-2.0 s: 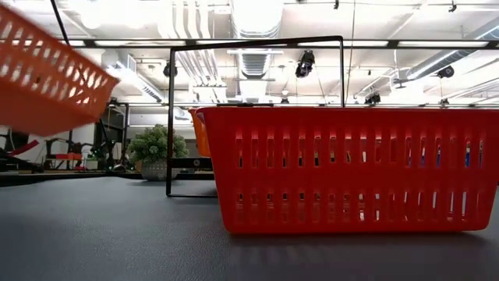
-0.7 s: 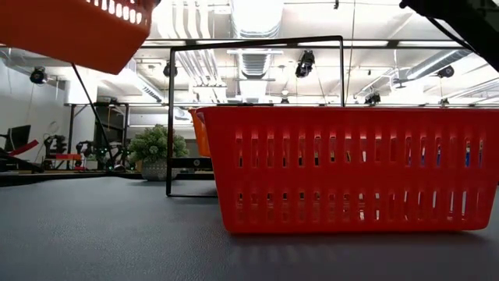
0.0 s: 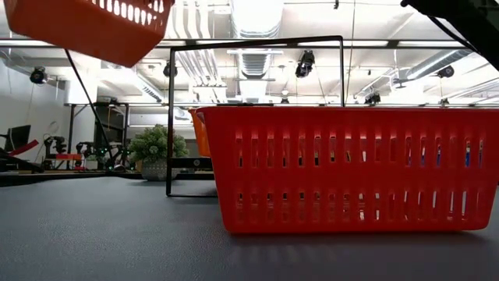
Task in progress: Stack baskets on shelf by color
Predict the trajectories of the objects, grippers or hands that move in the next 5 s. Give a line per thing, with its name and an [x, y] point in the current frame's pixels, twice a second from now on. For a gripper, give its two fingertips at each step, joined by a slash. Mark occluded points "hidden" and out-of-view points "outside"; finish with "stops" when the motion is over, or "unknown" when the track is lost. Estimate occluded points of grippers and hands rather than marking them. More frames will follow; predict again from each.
orange slotted basket: [89, 14] [139, 20] [186, 28] [221, 26] [251, 31] [269, 44] [270, 57] [263, 67] [253, 76] [253, 85] [253, 93]
robot's left gripper: outside outside outside [112, 13]/[107, 21] outside outside outside stops
robot's right gripper: outside outside [181, 14]/[181, 14] [221, 15]/[221, 15] [231, 19]/[231, 19] [267, 31]/[267, 31] [257, 42]/[257, 42] [247, 58]/[247, 58] [241, 62]/[241, 62] [241, 62]/[241, 63] [240, 58]/[242, 62]

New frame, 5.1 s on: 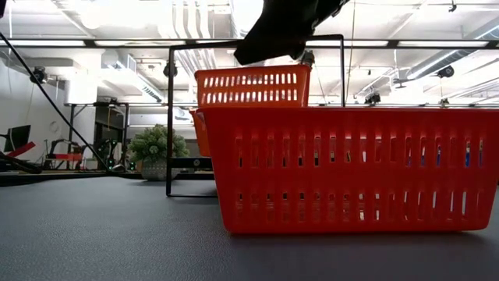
orange slotted basket: [253, 94] [253, 94] [252, 126] stops
blue slotted basket: [438, 158] [438, 158] [438, 158] [438, 158] [438, 158] [438, 158] [438, 158] [438, 157] [399, 131] [308, 94] [267, 103]
robot's right gripper: [241, 55]/[243, 60] [245, 55]/[245, 55] [244, 60]/[244, 60] [282, 14]/[282, 14] [320, 62]/[320, 62] [380, 104]/[383, 104] [401, 143]/[412, 140] [408, 168]/[413, 165] [391, 126]/[391, 126] [285, 86]/[285, 86] [267, 112]/[267, 112]

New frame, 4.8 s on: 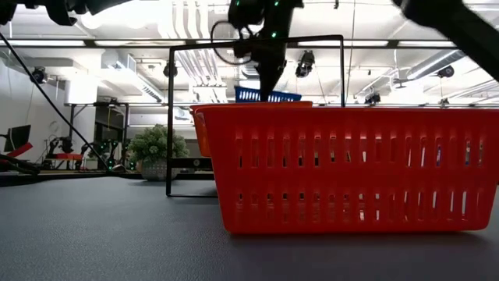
robot's left gripper: outside outside outside outside outside outside [164, 32]/[164, 32] [206, 101]/[206, 101] [221, 131]/[221, 131] [224, 130]/[224, 130] [226, 131]/[226, 131]
robot's right gripper: [264, 101]/[264, 101] [267, 116]/[267, 116] [261, 117]/[262, 117] [258, 113]/[259, 112] [258, 116]/[258, 116] [256, 48]/[256, 48] [299, 56]/[299, 56] [301, 59]/[301, 59] [301, 64]/[301, 64] [302, 65]/[302, 65] [305, 72]/[305, 72]

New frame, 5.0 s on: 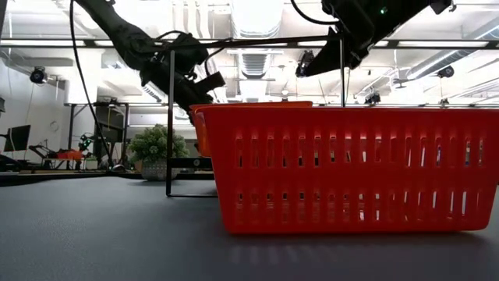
robot's left gripper: [226, 131]/[226, 131] [206, 108]/[206, 108] [192, 57]/[192, 57] [190, 33]/[190, 33] [186, 9]/[186, 9] outside outside outside outside outside outside
robot's right gripper: [305, 72]/[305, 72] [312, 94]/[312, 94] [303, 77]/[303, 77] outside outside outside [438, 76]/[395, 90] [399, 184]/[374, 176] [384, 118]/[384, 118] outside outside

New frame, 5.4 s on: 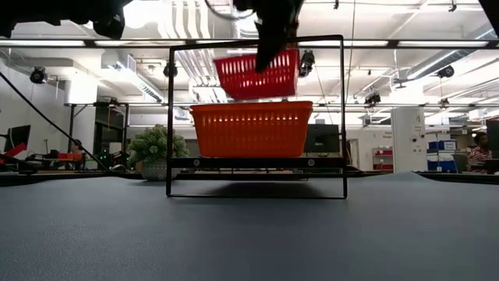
red slotted basket: [257, 74] [253, 102] [252, 107] [255, 115] [255, 121] [254, 126] stops
robot's right gripper: [260, 70]/[260, 70] [256, 101]/[256, 101] [256, 107]/[256, 107] [258, 111]/[258, 111] [261, 100]/[262, 101] [278, 71]/[278, 71] [371, 2]/[371, 2] outside outside outside outside

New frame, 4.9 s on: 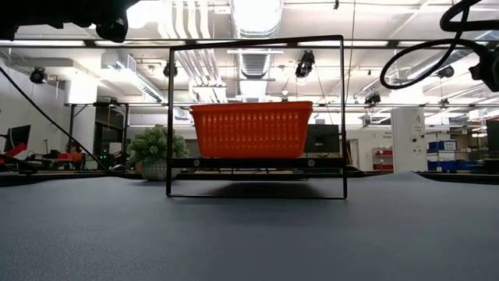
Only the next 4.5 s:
orange slotted basket: hidden [490, 154] [448, 81] [373, 32] [289, 39] [254, 68] [255, 70] [256, 73] [255, 84] [254, 92]
robot's right gripper: outside outside [483, 61]/[483, 61] [399, 13]/[399, 13] [305, 23]/[305, 23] [281, 59]/[281, 59] [284, 58]/[284, 58] [283, 58]/[283, 58] [279, 56]/[279, 60] [266, 53]/[266, 55]

